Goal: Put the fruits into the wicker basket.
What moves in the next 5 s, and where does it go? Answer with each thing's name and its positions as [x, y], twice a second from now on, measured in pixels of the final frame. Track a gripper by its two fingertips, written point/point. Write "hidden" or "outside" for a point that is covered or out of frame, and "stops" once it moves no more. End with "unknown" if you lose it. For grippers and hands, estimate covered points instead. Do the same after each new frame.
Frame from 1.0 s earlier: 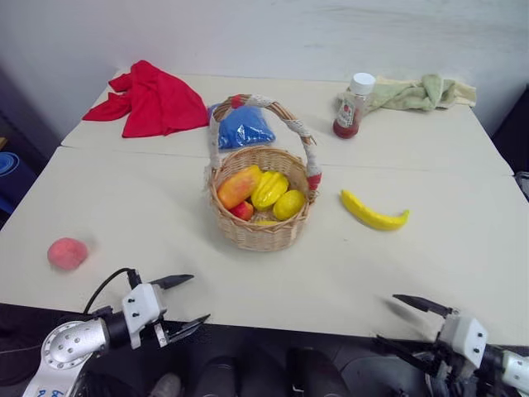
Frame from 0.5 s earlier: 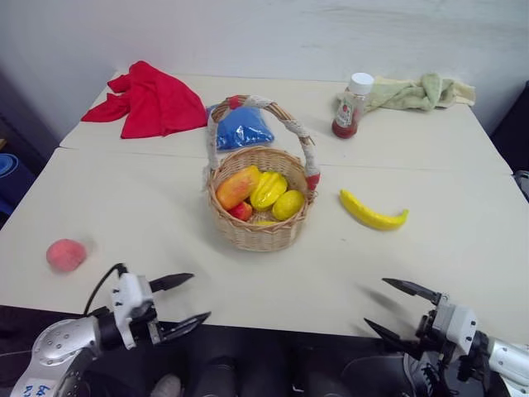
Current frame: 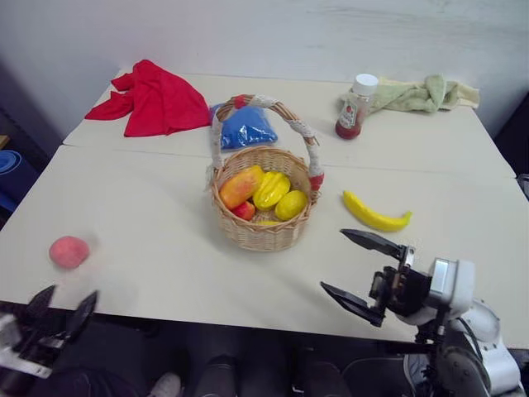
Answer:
pink peach: [67, 253] [67, 253] [64, 256] [129, 213] [190, 201] [224, 203] [257, 204] stops
yellow banana: [372, 215] [372, 215] [372, 215] [372, 215] [372, 215] [372, 215] [372, 215] [375, 215] [361, 228] [277, 203] [261, 205]
left gripper: [56, 285]/[98, 290] [0, 266]/[36, 265] [58, 237]/[96, 234] [147, 192]/[165, 201] [177, 178]/[193, 198] [167, 176]/[183, 203] [156, 175]/[173, 208] [166, 194]/[178, 227] [170, 209]/[181, 242] [167, 216]/[179, 249] [166, 216]/[179, 249]
right gripper: [340, 230]/[320, 282] [326, 235]/[310, 287] [328, 242]/[312, 292] [355, 232]/[329, 271] [382, 226]/[353, 259] [403, 220]/[373, 249] [424, 214]/[393, 240] [392, 207]/[374, 229] [373, 233]/[364, 249] [299, 210]/[288, 232] [298, 194]/[289, 217]

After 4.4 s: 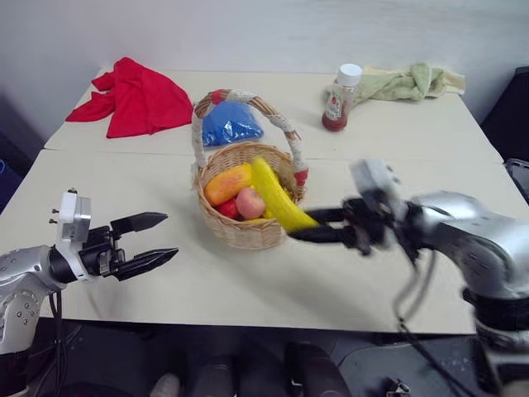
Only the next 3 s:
pink peach: [257, 204] [256, 203] [255, 202] [255, 201] [311, 190] [368, 178] [403, 171]
yellow banana: [280, 203] [264, 205] [248, 207] [234, 209] [293, 189] [352, 169] [388, 158]
wicker basket: [260, 189] [258, 187] [256, 185] [254, 184] [317, 176] [380, 168] [419, 164]
left gripper: [168, 216]/[179, 249] [166, 216]/[179, 249] [164, 216]/[179, 248] [163, 216]/[179, 248] [190, 208]/[202, 244] [218, 199]/[225, 239] [225, 192]/[231, 232]
right gripper: [299, 213]/[288, 235] [299, 197]/[289, 220] [298, 181]/[290, 205] [293, 174]/[290, 193] [350, 173]/[342, 187] [407, 172]/[394, 182] [446, 177]/[420, 186]

